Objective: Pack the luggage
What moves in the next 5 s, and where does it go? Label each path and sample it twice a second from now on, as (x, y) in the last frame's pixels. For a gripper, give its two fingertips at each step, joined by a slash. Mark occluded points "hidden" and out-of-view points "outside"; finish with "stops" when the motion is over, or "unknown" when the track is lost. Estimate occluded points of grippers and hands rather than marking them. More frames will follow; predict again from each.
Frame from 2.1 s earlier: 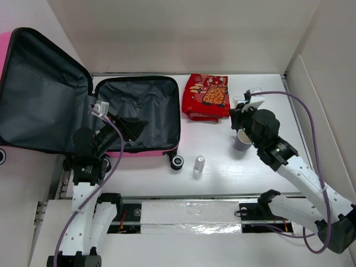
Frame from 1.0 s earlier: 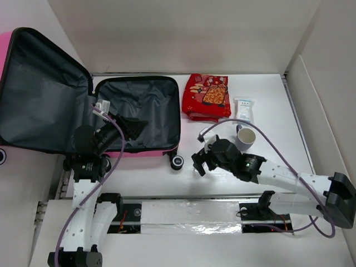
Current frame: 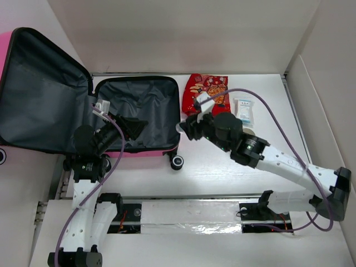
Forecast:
small clear bottle: (183, 127) (171, 131) (162, 130) (164, 119) (165, 116) (165, 116) (165, 116) (165, 116) hidden (165, 116) (165, 116)
purple mug: (244, 139) (244, 139) (244, 139) hidden (244, 139) (244, 139) (237, 134) (204, 127) (149, 126) (139, 123) (139, 121)
robot's left gripper: (138, 118)/(147, 120) (135, 118)/(145, 120) (134, 118)/(144, 120) (134, 118)/(144, 120) (134, 119)/(144, 120) (135, 118)/(145, 120) (135, 118)/(145, 121) (135, 118)/(144, 120) (124, 115)/(133, 115) stops
robot's right gripper: (180, 122)/(188, 116) (153, 129)/(159, 122) (158, 129)/(163, 123) (153, 112)/(165, 102) (228, 105)/(228, 105) (238, 125)/(249, 127) (239, 130)/(239, 130) (184, 116)/(185, 115) (133, 132)/(133, 131) (132, 133)/(136, 127) (136, 112)/(147, 100)

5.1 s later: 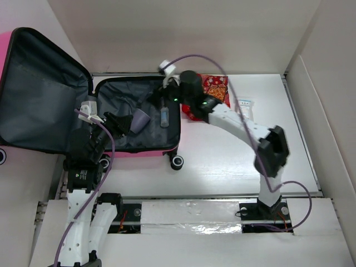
white and blue packet: (244, 111) (244, 111) (243, 110) (222, 100) (165, 113) (120, 136) stops
folded red patterned garment: (206, 97) (206, 97) (206, 97) (206, 97) (206, 97) (206, 97) (206, 98) (219, 101) (240, 107) (246, 110) (246, 110)
robot's left gripper: (122, 116)/(132, 115) (129, 116)/(131, 116) (129, 116)/(132, 116) (129, 116)/(132, 116) (126, 116)/(135, 116) (126, 116)/(135, 116) (126, 116)/(135, 115) (131, 114)/(136, 115) (149, 104)/(151, 105) (215, 111)/(228, 115) (213, 106)/(226, 107)
robot's right gripper: (148, 98)/(154, 91) (257, 102)/(270, 109) (240, 109)/(249, 113) (243, 111)/(243, 111) (163, 91)/(174, 86) (220, 94)/(228, 96) (219, 105)/(231, 107) (227, 111)/(227, 111) (260, 112)/(260, 112) (263, 109)/(277, 115) (259, 107)/(264, 109)

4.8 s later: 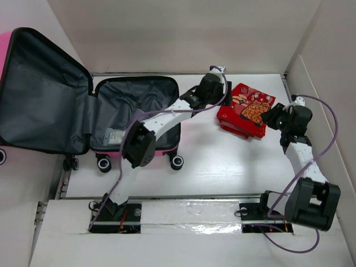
folded red patterned garment: (246, 110) (245, 111) (238, 123) (235, 128) (236, 128) (238, 127) (210, 111) (157, 91) (144, 110) stops
robot's left gripper: (217, 97)/(231, 99) (215, 113)/(225, 113) (218, 132)/(220, 132) (207, 138)/(224, 139) (211, 125)/(227, 124) (225, 121)/(228, 121) (224, 108)/(227, 109) (140, 91)/(143, 90) (119, 112)/(129, 105) (78, 125)/(80, 124) (56, 154)/(68, 136)
robot's right gripper: (261, 113)/(265, 115) (252, 107)/(258, 108) (253, 109)/(260, 111) (248, 110)/(258, 113) (241, 112)/(251, 113) (235, 110)/(245, 109) (246, 105)/(257, 103) (244, 107)/(255, 105) (238, 110)/(250, 106) (238, 111)/(238, 111) (228, 116)/(241, 111)

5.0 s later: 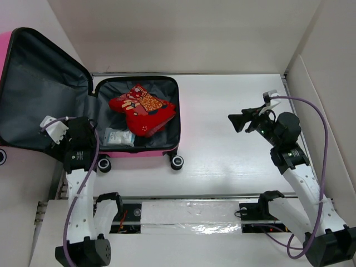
pink wheeled suitcase: (87, 104) (87, 103) (91, 99) (114, 100) (133, 105) (150, 110) (150, 110) (151, 110) (165, 111) (178, 109) (186, 108)
robot's left gripper: (58, 153)/(70, 136) (45, 151)/(51, 142) (60, 135)/(62, 132) (95, 121)/(99, 120) (134, 126)/(145, 131) (116, 100)/(126, 98) (80, 103)/(87, 94) (100, 125)/(104, 117) (118, 135)/(123, 129) (159, 151)/(165, 148) (141, 118)/(151, 112)
robot's right gripper: (229, 115)/(241, 110) (226, 119)/(237, 113) (224, 119)/(235, 115) (221, 120)/(232, 115) (222, 118)/(235, 115) (224, 119)/(224, 119) (208, 111)/(213, 110) (195, 94)/(200, 93) (205, 86)/(209, 85) (192, 72)/(197, 71) (236, 86)/(236, 86)

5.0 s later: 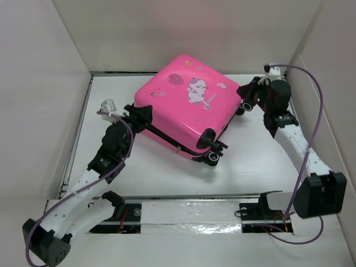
pink wheeled suitcase: (186, 108) (186, 108) (187, 108) (186, 108) (185, 112) (184, 118) stops
robot's left gripper: (140, 113)/(150, 106) (125, 90)/(133, 81) (127, 115)/(134, 106) (133, 134)/(141, 128) (158, 155)/(165, 152) (184, 168)/(197, 169) (187, 170)/(189, 170) (191, 172)/(193, 172) (193, 168)/(195, 169) (195, 167)/(197, 168) (188, 163)/(192, 164)
robot's right gripper: (239, 87)/(239, 87) (241, 110)/(241, 110) (232, 110)/(232, 110) (227, 94)/(228, 94) (221, 80)/(224, 79) (190, 80)/(196, 77) (216, 107)/(216, 107) (215, 156)/(219, 153) (211, 155)/(217, 152) (226, 152)/(226, 152) (222, 159)/(229, 156)

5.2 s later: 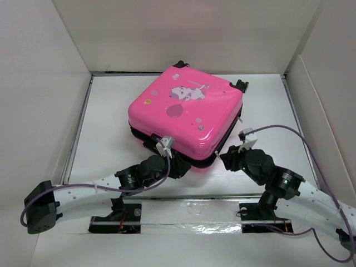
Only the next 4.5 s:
robot's left gripper: (187, 164)/(190, 165) (186, 167)/(190, 169) (188, 165)/(192, 167) (190, 166)/(193, 168) (194, 168)/(197, 170) (196, 165)/(199, 166) (194, 155)/(198, 156) (157, 94)/(166, 90) (117, 97)/(123, 89) (132, 119)/(136, 111)
robot's right gripper: (220, 154)/(227, 152) (216, 152)/(222, 150) (213, 153)/(217, 151) (213, 154)/(216, 152) (213, 154)/(214, 154) (206, 174)/(206, 174) (188, 178)/(188, 178) (237, 137)/(237, 137) (245, 131)/(245, 131) (228, 125)/(228, 125)

